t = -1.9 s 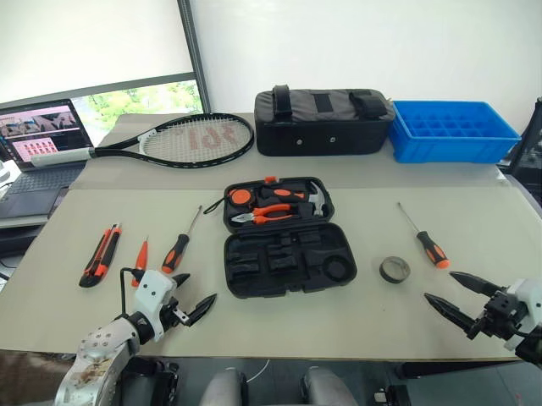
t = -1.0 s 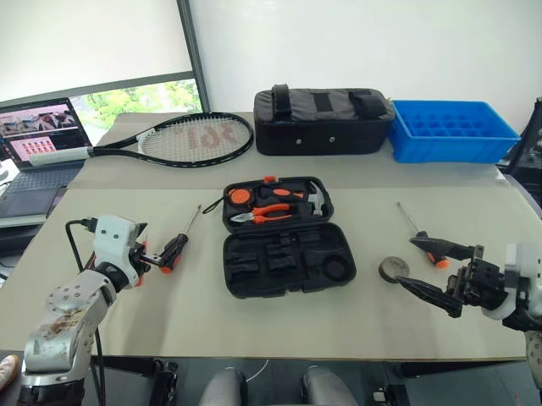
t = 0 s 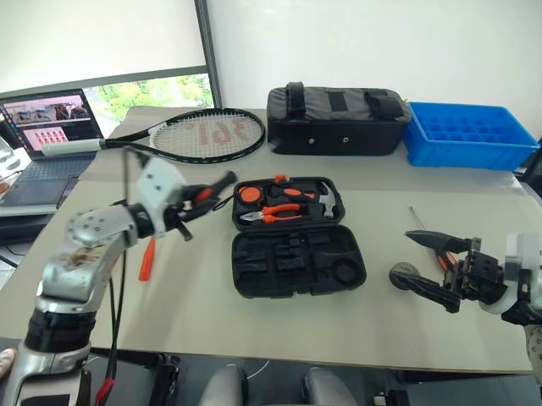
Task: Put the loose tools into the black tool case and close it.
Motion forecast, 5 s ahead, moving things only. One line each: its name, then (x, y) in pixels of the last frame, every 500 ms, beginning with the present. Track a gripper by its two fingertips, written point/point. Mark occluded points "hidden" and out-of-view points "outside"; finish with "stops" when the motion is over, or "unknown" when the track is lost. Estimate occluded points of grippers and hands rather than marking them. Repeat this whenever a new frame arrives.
black and orange Phillips screwdriver: (212, 189) (269, 231) (269, 237) (269, 239) (268, 240) (268, 240) (266, 239) stops
black and orange flathead screwdriver: (440, 249) (437, 247) (437, 247) (437, 247) (434, 246) (430, 246) (428, 244) (426, 242) (398, 233) (371, 225) (329, 231)
left gripper: (212, 188)/(218, 197) (257, 228)/(256, 237) (260, 235)/(260, 244) (283, 220)/(285, 228) (284, 225)/(285, 231) (275, 237)/(275, 243) (271, 236)/(271, 241) (283, 210)/(285, 219) (261, 219)/(264, 233) (239, 227)/(243, 247) (218, 233)/(223, 265)
right gripper: (405, 233)/(392, 271) (429, 245)/(411, 282) (431, 246)/(413, 282) (432, 246)/(413, 281) (433, 244)/(413, 280) (434, 243)/(413, 278) (440, 239)/(416, 266) (437, 233)/(412, 248) (400, 226)/(387, 239) (362, 220)/(361, 230) (332, 227)/(332, 240)

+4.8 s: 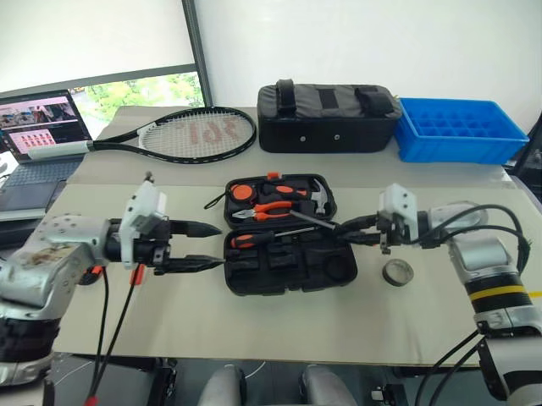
black and orange flathead screwdriver: (335, 228) (320, 235) (305, 241) (302, 244) (300, 244) (299, 244) (300, 244) (307, 245) stops
left gripper: (223, 232)/(226, 261) (212, 234)/(218, 269) (201, 236)/(210, 278) (199, 236)/(207, 278) (200, 237)/(207, 280) (201, 239)/(207, 281) (208, 235)/(215, 276) (250, 208)/(262, 233) (274, 217)/(278, 231) (283, 230)/(281, 238) (249, 204)/(252, 211)
right gripper: (335, 226)/(336, 237) (326, 228)/(327, 245) (317, 230)/(317, 252) (311, 228)/(311, 253) (305, 232)/(305, 247) (299, 236)/(298, 242) (300, 237)/(299, 243) (340, 226)/(331, 248) (394, 232)/(375, 259) (428, 240)/(403, 268) (401, 228)/(381, 260)

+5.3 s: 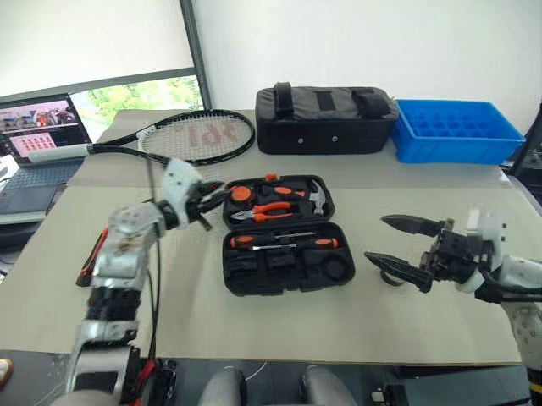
orange voltage tester pen: hidden (148, 255) (145, 259) (190, 253) (246, 247) (268, 250) (265, 253) stops
orange and black utility knife: (98, 255) (108, 247) (105, 251) (104, 252) (103, 252) (104, 251) (105, 250) (105, 250) (106, 250) stops
left gripper: (224, 183)/(231, 191) (134, 237)/(172, 246) (132, 257)/(162, 257) (182, 251)/(198, 255) (241, 242)/(244, 251) (265, 245)/(264, 256) (263, 248)/(261, 259) (265, 245)/(261, 259) (269, 241)/(265, 254) (268, 244)/(267, 249) (270, 252)/(269, 257)
right gripper: (380, 218)/(364, 253) (358, 200)/(350, 239) (360, 200)/(351, 240) (378, 211)/(369, 251) (399, 223)/(388, 263) (411, 229)/(397, 269) (416, 231)/(401, 270) (417, 230)/(402, 269) (418, 230)/(403, 270) (421, 231)/(405, 270) (422, 234)/(406, 273)

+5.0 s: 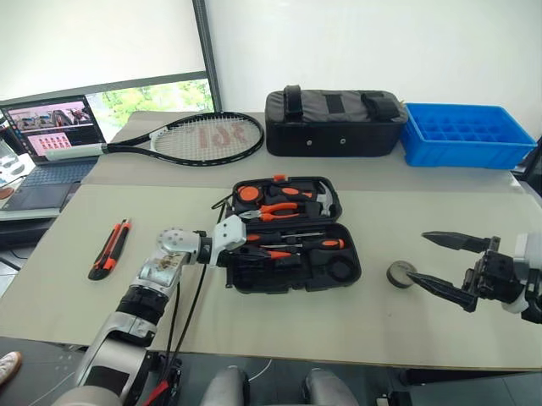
orange and black utility knife: (110, 250) (109, 254) hidden hidden (109, 247) (107, 250) (165, 255) (236, 262) (282, 271) (286, 275) (286, 276)
left gripper: (270, 252)/(269, 257) (267, 255)/(266, 260) (234, 228)/(240, 236) (182, 184)/(200, 195) (91, 241)/(124, 236) (93, 251)/(128, 252) (153, 254)/(176, 261) (224, 257)/(233, 273) (270, 263)/(271, 284) (277, 261)/(281, 282) (288, 244)/(300, 263)
right gripper: (422, 234)/(406, 273) (421, 231)/(405, 270) (410, 225)/(396, 264) (392, 214)/(381, 255) (377, 209)/(373, 251) (377, 210)/(374, 251) (382, 217)/(378, 258) (389, 226)/(383, 267) (398, 232)/(390, 273) (403, 232)/(393, 273) (404, 233)/(394, 275)

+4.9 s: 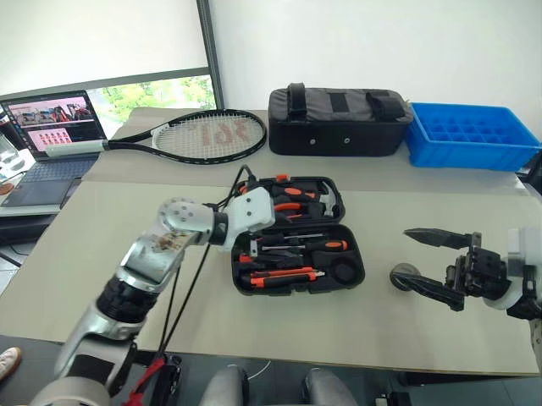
roll of black tape: (405, 277) (403, 276) (403, 276) (403, 276) (401, 276) (376, 258) (348, 265) (341, 269) stops
left gripper: (286, 239)/(301, 260) (295, 268)/(296, 277) (296, 275)/(295, 281) (288, 248)/(286, 267) (270, 238)/(268, 279) (259, 245)/(257, 290) (257, 245)/(256, 290) (245, 226)/(256, 270) (217, 203)/(234, 218) (220, 202)/(226, 208) (232, 208)/(233, 213)
right gripper: (403, 232)/(393, 273) (409, 240)/(397, 281) (413, 248)/(399, 286) (408, 261)/(396, 296) (399, 275)/(394, 287) (373, 262)/(369, 268) (345, 268)/(341, 276) (341, 236)/(335, 264) (339, 205)/(339, 216) (332, 200)/(334, 205) (332, 200)/(333, 206)

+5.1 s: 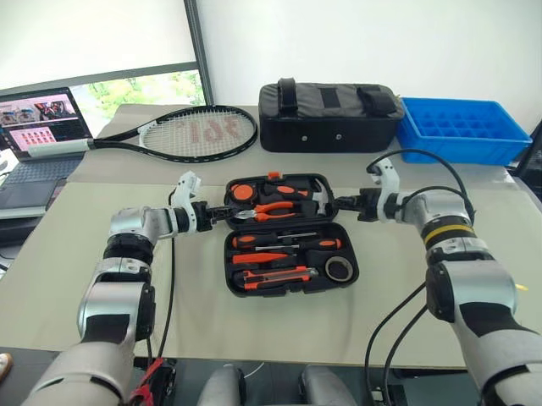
black and orange Phillips screwdriver: (268, 239) (272, 237) (279, 239) (279, 233) hidden hidden hidden hidden hidden hidden hidden
black and orange flathead screwdriver: (306, 244) (309, 246) (317, 249) (317, 239) hidden hidden hidden hidden hidden hidden hidden
orange voltage tester pen: (259, 257) (263, 255) (269, 255) (269, 241) hidden hidden hidden hidden hidden hidden hidden
orange and black utility knife: (279, 277) (280, 275) (286, 275) (284, 255) hidden hidden hidden hidden hidden hidden hidden
roll of black tape: (338, 269) (340, 271) (348, 274) (350, 258) hidden hidden hidden hidden hidden hidden hidden
black tool case with orange latch: (289, 237) (292, 232) (300, 226) (303, 226) (303, 237) (303, 249) (300, 246) (298, 223) (304, 223) stops
left gripper: (235, 210)/(235, 214) (235, 204)/(235, 209) (238, 204)/(239, 209) (238, 203)/(241, 210) (236, 185)/(246, 201) (234, 166)/(251, 191) (268, 183)/(279, 213) (284, 211)/(291, 242) (292, 211)/(301, 240) (298, 211)/(307, 241) (300, 212)/(307, 241)
right gripper: (333, 200)/(334, 206) (342, 202)/(343, 207) (359, 206)/(358, 212) (368, 222)/(365, 228) (375, 252)/(371, 266) (382, 282)/(377, 304) (358, 292)/(351, 317) (359, 217)/(342, 233) (346, 249)/(327, 264) (336, 245)/(317, 257) (333, 245)/(320, 253)

